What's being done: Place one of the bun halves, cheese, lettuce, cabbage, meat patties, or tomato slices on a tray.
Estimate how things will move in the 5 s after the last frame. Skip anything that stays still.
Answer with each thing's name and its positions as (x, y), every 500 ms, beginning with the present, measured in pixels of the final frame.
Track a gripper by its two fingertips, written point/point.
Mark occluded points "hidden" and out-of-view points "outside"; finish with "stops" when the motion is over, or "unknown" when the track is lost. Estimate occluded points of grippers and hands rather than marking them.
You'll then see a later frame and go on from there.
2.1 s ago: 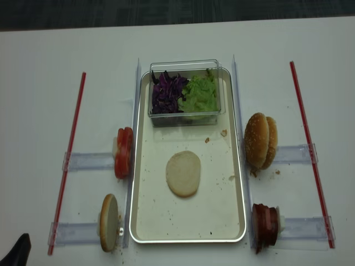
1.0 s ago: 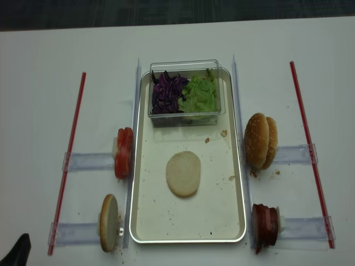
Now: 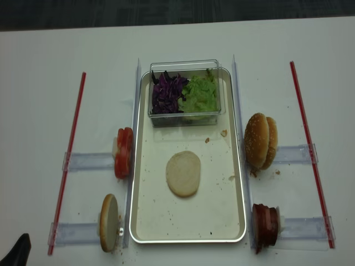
right gripper: outside outside (327, 228)/(354, 228) (326, 224)/(354, 224) (325, 218)/(354, 216) (302, 121)/(344, 120) (292, 88)/(331, 87) (292, 89)/(331, 88) (290, 89)/(329, 89) (261, 86)/(300, 86) (225, 83)/(263, 81)

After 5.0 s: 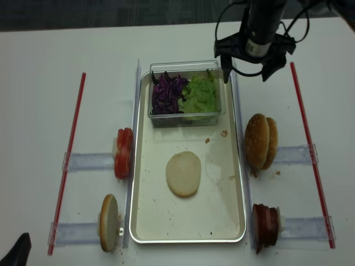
green lettuce leaf: (198, 95) (198, 95) (198, 96) (198, 96) (198, 96) (198, 97) (199, 97) (200, 98) (200, 96) (199, 88) (194, 84)
right gripper: (225, 83)/(263, 81) (189, 83)/(221, 81) (187, 85)/(216, 83) (189, 90)/(215, 88) (192, 95)/(214, 92) (196, 95)/(211, 94) (200, 94)/(207, 94) (202, 94)/(205, 94) (198, 86)/(201, 86) (194, 73)/(197, 73) (189, 69)/(192, 69)

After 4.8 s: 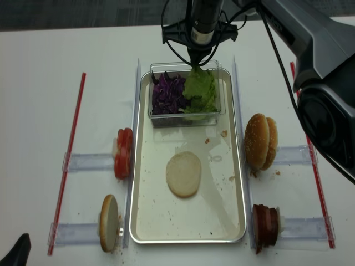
green lettuce leaf: (197, 83) (187, 88) (184, 119) (181, 148) (185, 170) (186, 182) (184, 184) (185, 182) (186, 180) stops
right gripper: (193, 68)/(196, 68) (182, 74)/(185, 74) (178, 104)/(181, 104) (175, 133)/(178, 133) (179, 156)/(182, 156) (181, 169)/(183, 169) (180, 170)/(185, 170) (176, 170)/(191, 166) (165, 171)/(202, 160) (161, 159)/(200, 148) (165, 147)/(203, 136)

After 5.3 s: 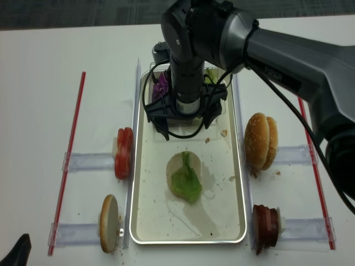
right gripper: (168, 140)/(206, 129) (208, 105)/(245, 99) (253, 84)/(291, 83) (282, 73)/(321, 73) (282, 78)/(321, 78) (288, 110)/(328, 109) (306, 160)/(345, 160) (325, 201)/(354, 204) outside outside outside

